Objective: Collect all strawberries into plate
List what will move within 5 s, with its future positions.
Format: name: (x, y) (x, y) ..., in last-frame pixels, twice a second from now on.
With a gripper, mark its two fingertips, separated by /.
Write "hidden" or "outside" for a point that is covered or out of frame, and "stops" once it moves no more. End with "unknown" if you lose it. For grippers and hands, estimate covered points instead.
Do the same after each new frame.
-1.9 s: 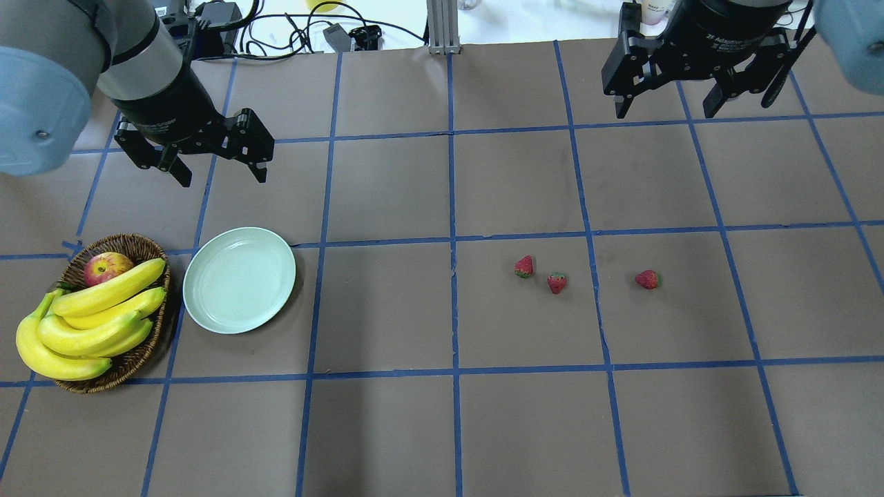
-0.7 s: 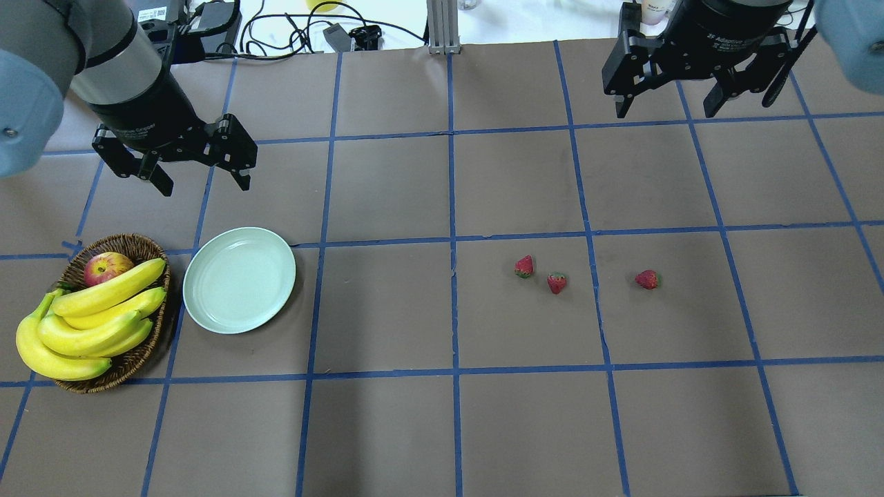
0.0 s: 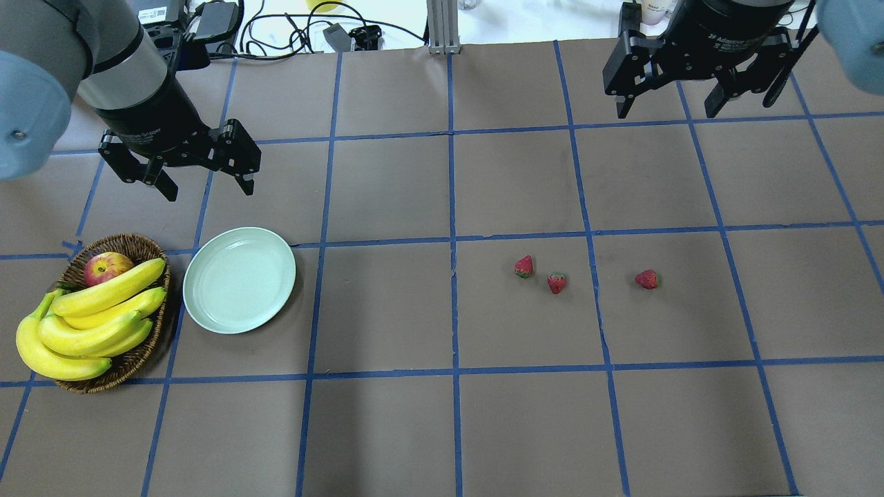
red strawberry: (525, 266) (525, 266) (525, 266) (525, 266) (525, 266) (525, 266) (524, 266) (517, 265) (471, 262) (426, 259) (396, 259)
robot's right gripper: (623, 111)/(704, 111) (623, 112)/(705, 111) (627, 116)/(709, 115) (599, 132)/(673, 132) (518, 184)/(578, 185) (506, 242)/(557, 244) (499, 262)/(545, 263) (511, 269)/(530, 269) (493, 257)/(510, 258) (420, 259)/(437, 263) (385, 261)/(405, 267)

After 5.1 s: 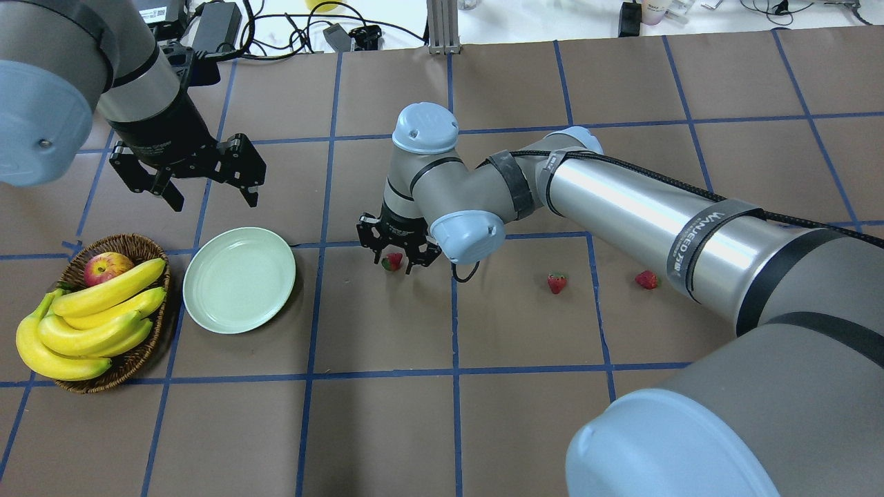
red strawberry: (392, 260) (390, 237) (391, 232) (391, 232) (391, 232) (391, 232) (391, 232) (391, 232) hidden hidden hidden
red strawberry: (557, 283) (557, 283) (557, 283) (557, 283) (559, 284) (551, 279) (523, 270) (445, 262) (405, 272) (418, 262) (431, 252)
robot's right gripper: (382, 260)/(407, 268) (408, 250)/(457, 260) (488, 236)/(537, 240) (538, 267)/(584, 268) (546, 282)/(579, 284) (551, 282)/(569, 282) (520, 269)/(538, 271) (436, 260)/(453, 264) (393, 264)/(414, 269) (389, 252)/(439, 263) (491, 217)/(544, 221)

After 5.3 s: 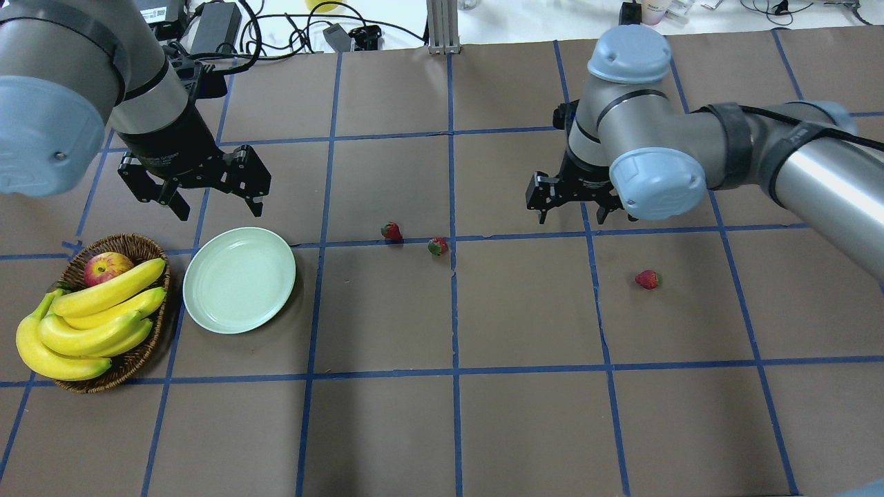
red strawberry: (648, 279) (648, 279) (648, 280) (635, 276) (565, 257) (446, 267) (407, 273) (397, 274) stops
robot's left gripper: (190, 216)/(257, 212) (190, 214)/(257, 210) (190, 213)/(257, 208) (191, 213)/(257, 208) (191, 213)/(257, 209) (191, 213)/(258, 209) (192, 213)/(258, 209) (192, 213)/(259, 209) (192, 216)/(258, 212) (204, 213)/(268, 207) (273, 203)/(329, 191)
robot's right gripper: (543, 218)/(597, 219) (618, 252)/(669, 249) (627, 281)/(671, 279) (635, 285)/(655, 284) (554, 262)/(574, 264) (430, 272)/(449, 277) (392, 279)/(411, 285) (384, 275)/(419, 285) (395, 252)/(440, 262) (466, 208)/(531, 214) (563, 171)/(642, 172)

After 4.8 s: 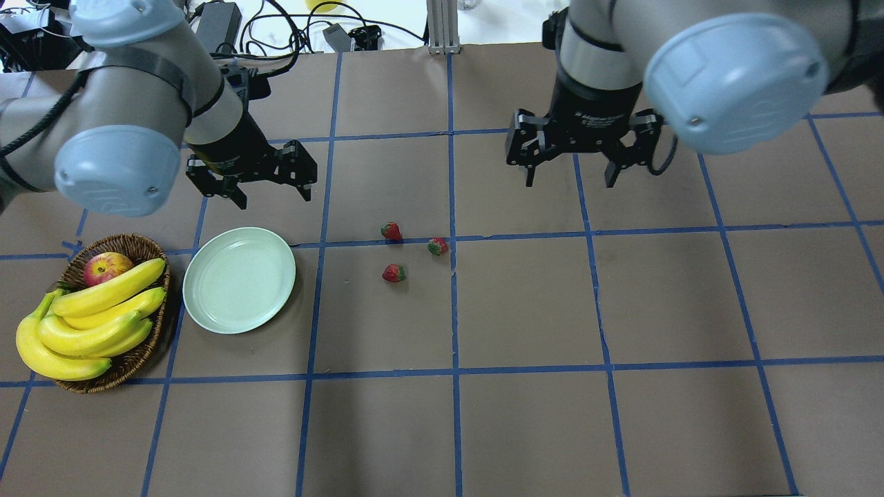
red strawberry: (391, 232) (391, 232) (391, 232) (391, 232) (390, 232) (386, 236) (352, 225) (318, 213) (267, 240) (211, 275) (206, 302)
robot's left gripper: (248, 204)/(306, 196) (305, 197)/(357, 182) (333, 207)/(382, 192) (353, 223)/(398, 207) (361, 236)/(402, 222) (376, 240)/(394, 233) (373, 223)/(390, 218) (319, 211)/(338, 209) (236, 249)/(254, 248) (202, 281)/(220, 281) (195, 280)/(224, 279)
robot's right gripper: (532, 181)/(606, 182) (600, 162)/(684, 163) (597, 145)/(677, 144) (597, 124)/(676, 123) (595, 122)/(673, 121) (596, 120)/(675, 118) (593, 123)/(670, 122) (592, 128)/(668, 127) stops

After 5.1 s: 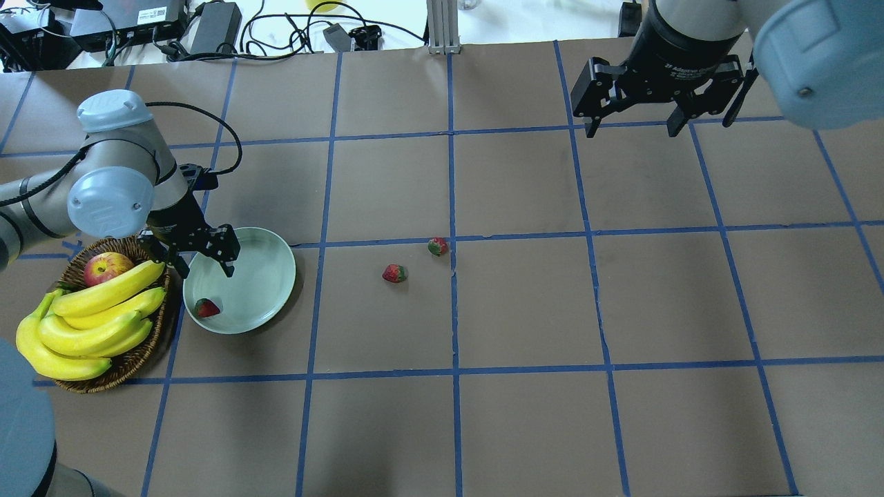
red strawberry: (394, 273) (394, 273) (394, 273) (394, 273) (394, 273) (392, 266) (374, 252) (295, 234) (231, 223) (224, 255) (213, 266)
robot's left gripper: (191, 276)/(227, 274) (241, 244)/(291, 237) (333, 250)/(383, 241) (363, 262)/(410, 261) (370, 273)/(415, 275) (383, 276)/(405, 277) (370, 251)/(390, 251) (277, 218)/(299, 218) (222, 230)/(244, 229) (206, 236)/(257, 233) (270, 219)/(320, 212)

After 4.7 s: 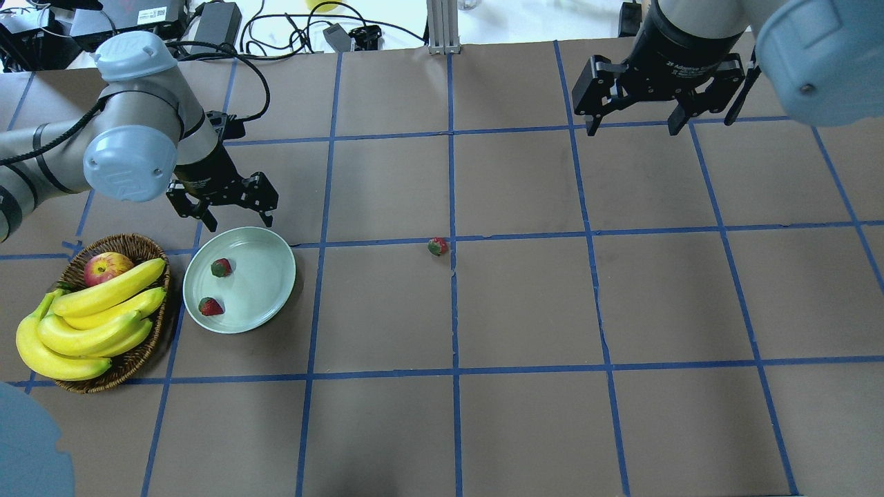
red strawberry: (438, 247) (438, 247) (438, 247) (438, 247) (438, 247) (434, 244) (408, 216) (288, 205) (236, 230) (236, 277) (228, 306)
robot's left gripper: (217, 229)/(268, 225) (311, 214)/(361, 207) (378, 222)/(426, 222) (408, 230)/(454, 233) (415, 241)/(455, 244) (427, 244)/(445, 246) (406, 220)/(422, 220) (279, 209)/(297, 207) (227, 235)/(246, 232) (235, 271)/(254, 267) (216, 259)/(257, 250)

